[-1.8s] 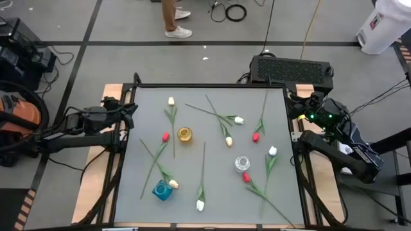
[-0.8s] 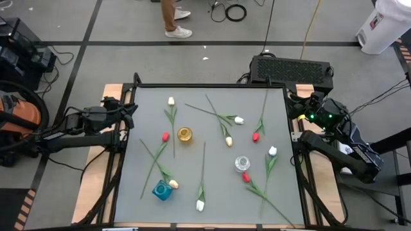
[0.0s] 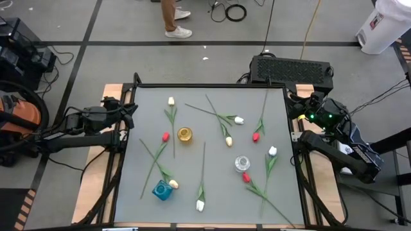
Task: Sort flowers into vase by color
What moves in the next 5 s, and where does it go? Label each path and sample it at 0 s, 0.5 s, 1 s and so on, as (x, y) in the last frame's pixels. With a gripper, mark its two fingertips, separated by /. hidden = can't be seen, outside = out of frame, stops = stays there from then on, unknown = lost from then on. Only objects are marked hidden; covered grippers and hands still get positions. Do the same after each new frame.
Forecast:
robot's right gripper: (284, 97)/(289, 95) (284, 97)/(289, 95) (284, 97)/(289, 95) (284, 97)/(289, 95) (284, 97)/(289, 95) (284, 97)/(289, 95) (282, 96)/(283, 96) (284, 92)/(285, 92) (284, 100)/(290, 101) (271, 108)/(278, 107) (252, 124)/(260, 122)

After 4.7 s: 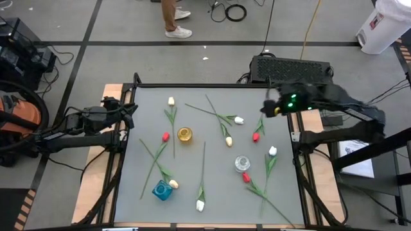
robot's right gripper: (259, 112)/(266, 111) (259, 133)/(268, 130) (270, 146)/(280, 145) (271, 162)/(282, 162) (273, 164)/(283, 162) (276, 161)/(285, 161) (269, 162)/(277, 162) (265, 161)/(273, 162) (262, 162)/(270, 164) (265, 163)/(268, 163) (266, 165)/(266, 165)

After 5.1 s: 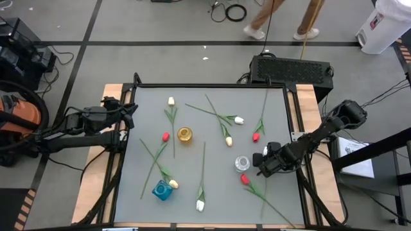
white tulip: (265, 177) (269, 176) (273, 160) (273, 149) (272, 135) (266, 120) (253, 114) (236, 119) (231, 119) (231, 119) (230, 116)
red tulip: (262, 196) (265, 196) (265, 185) (260, 184) stops
robot's right gripper: (266, 165)/(266, 165) (270, 164)/(270, 164) (275, 149)/(275, 149) (275, 135)/(275, 135) (274, 123)/(274, 123) (268, 109)/(268, 109) (249, 107)/(249, 107) (230, 115)/(230, 114) (227, 114)/(227, 114) (227, 113)/(227, 113) (226, 110)/(226, 110)

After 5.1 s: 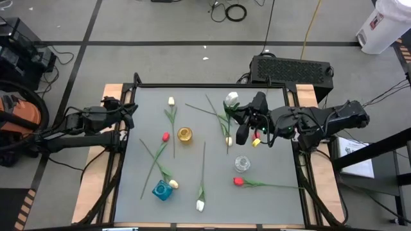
white tulip: (230, 115) (217, 113) (211, 111) (211, 110) (211, 110) (211, 108) (210, 111) (209, 114) stops
robot's left gripper: (135, 104)/(138, 106) (142, 104)/(143, 106) (162, 106)/(162, 109) (179, 101)/(179, 107) (195, 105)/(193, 112) (203, 112)/(202, 120) (206, 112)/(204, 119) (205, 111)/(204, 119) (211, 111)/(209, 119) (212, 113)/(211, 120) (212, 116)/(211, 118)
robot's right gripper: (225, 109)/(225, 109) (211, 109)/(211, 109) (207, 105)/(207, 105) (207, 105)/(207, 105) (207, 104)/(207, 104) (207, 102)/(207, 102) (206, 106)/(206, 106) (205, 110)/(205, 110) stops

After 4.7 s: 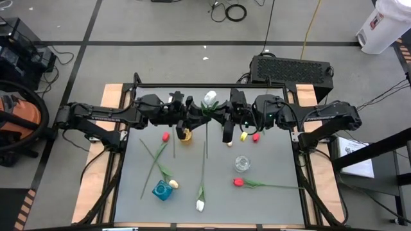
white tulip: (208, 115) (208, 115) (208, 115) (205, 111) (192, 102) (175, 93) (168, 94) (179, 98) (179, 96) (180, 98) (181, 100)
robot's left gripper: (212, 114)/(211, 119) (211, 117)/(211, 118) (212, 118)/(212, 119) (210, 114)/(210, 115) (194, 103)/(194, 104) (177, 92)/(177, 92) (171, 96)/(171, 97) (183, 101)/(183, 101) stops
robot's right gripper: (204, 110)/(204, 110) (204, 110)/(204, 110) (204, 111)/(204, 109) (204, 113)/(206, 106) (216, 107)/(219, 99) (218, 113)/(221, 105) (219, 118)/(222, 110) stops

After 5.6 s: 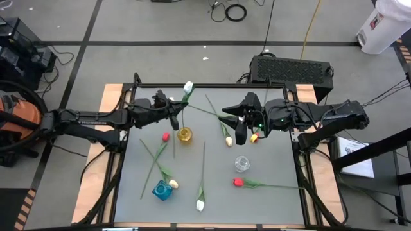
white tulip: (185, 103) (186, 107) (186, 110) (186, 111) (190, 112) (192, 110) (192, 108) stops
robot's left gripper: (188, 103)/(188, 103) (189, 106)/(189, 107) (189, 112)/(190, 113) (189, 114)/(189, 115) (188, 114)/(190, 118) (188, 118)/(189, 122) (176, 116)/(178, 120) (164, 121)/(166, 125) (160, 123)/(163, 127) stops
robot's right gripper: (219, 118)/(222, 110) (219, 118)/(222, 110) (219, 118)/(222, 110) (219, 118)/(222, 111) (219, 118)/(222, 111) (219, 119)/(222, 111) (230, 119)/(233, 111) (249, 116)/(252, 109) (252, 113)/(256, 106) (246, 116)/(251, 111) (240, 113)/(247, 111)

